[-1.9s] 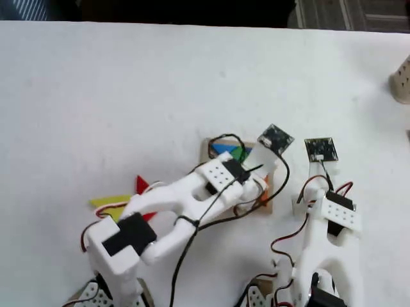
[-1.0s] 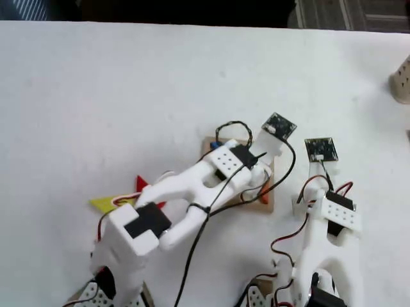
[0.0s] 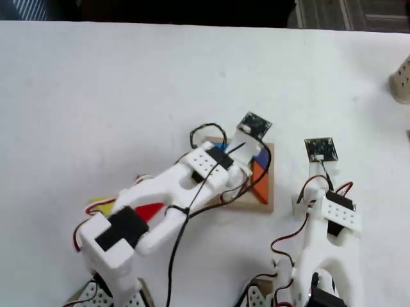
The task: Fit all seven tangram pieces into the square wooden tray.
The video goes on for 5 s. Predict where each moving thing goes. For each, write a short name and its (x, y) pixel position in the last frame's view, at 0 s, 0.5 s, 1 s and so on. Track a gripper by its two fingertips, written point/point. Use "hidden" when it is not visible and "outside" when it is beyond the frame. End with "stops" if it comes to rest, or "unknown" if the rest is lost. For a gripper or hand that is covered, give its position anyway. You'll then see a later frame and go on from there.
left gripper: (224, 170)/(230, 175) (227, 165)/(233, 169) (235, 169)/(242, 173) (235, 171)/(242, 175) (235, 173)/(242, 178) (222, 174)/(229, 178) (211, 172)/(218, 176) (210, 172)/(216, 176) (217, 176)/(224, 180) (223, 180)/(229, 184) (231, 181)/(236, 186)

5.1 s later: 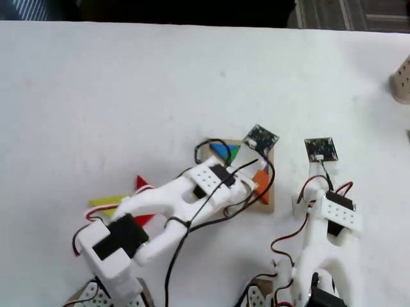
left gripper: (233, 181)/(238, 185) (235, 177)/(241, 181) (228, 177)/(234, 182) (185, 178)/(196, 184) (123, 197)/(146, 202) (109, 204)/(147, 203) (95, 211)/(149, 203) (94, 207)/(143, 198) (92, 203)/(138, 192) stops

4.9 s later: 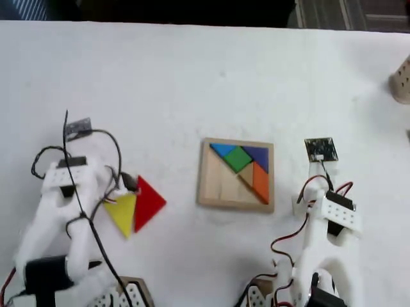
yellow triangle: (120, 210) (118, 215) (118, 220) (119, 223) (119, 223) (120, 222) (110, 214) (103, 209) stops
red triangle: (147, 203) (147, 203) (151, 204) (154, 204) stops
left gripper: (94, 201)/(138, 190) (95, 203)/(133, 194) (100, 212)/(138, 206) (105, 216)/(145, 214) (108, 216)/(146, 218) (107, 214)/(144, 215) (96, 207)/(126, 200) (86, 198)/(113, 189) (82, 200)/(133, 203) (77, 205)/(136, 209) (80, 210)/(126, 214)

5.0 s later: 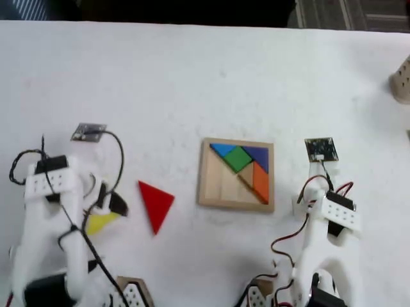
yellow triangle: (102, 211) (102, 211) (102, 211) (100, 199) (103, 161) (104, 145) (104, 145) (104, 145) (104, 145) (104, 145) (102, 148)
left gripper: (80, 210)/(126, 214) (84, 207)/(131, 213) (85, 207)/(131, 213) (89, 194)/(128, 205) (90, 177)/(117, 186) (85, 162)/(110, 163) (80, 157)/(118, 142) (81, 156)/(126, 136) (83, 153)/(125, 135) (82, 149)/(121, 132) (81, 146)/(116, 130)

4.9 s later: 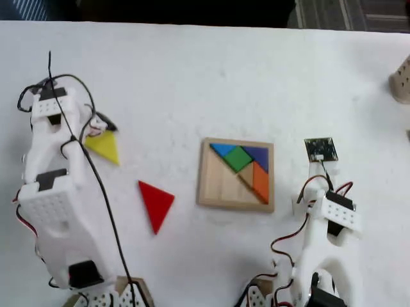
yellow triangle: (104, 145) (97, 161) (89, 177) (88, 180) stops
left gripper: (81, 146)/(117, 129) (82, 146)/(111, 132) (84, 146)/(106, 135) (79, 154)/(111, 149) (73, 163)/(119, 165) (64, 167)/(119, 176) (56, 169)/(111, 183) (58, 175)/(110, 189) (58, 176)/(106, 188) (60, 179)/(106, 189) (51, 176)/(97, 181)

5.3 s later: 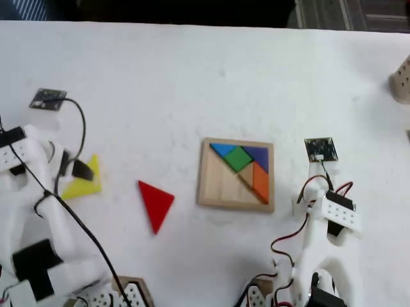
yellow triangle: (86, 181) (86, 181) (86, 181) (85, 180) hidden hidden hidden (67, 171) stops
left gripper: (46, 174)/(92, 177) (51, 174)/(100, 184) (56, 174)/(106, 190) (60, 172)/(106, 189) (60, 170)/(89, 183) (55, 170)/(81, 179) (48, 170)/(85, 177) (42, 171)/(89, 175) (42, 169)/(94, 174) (47, 173)/(96, 181) (51, 172)/(94, 182)

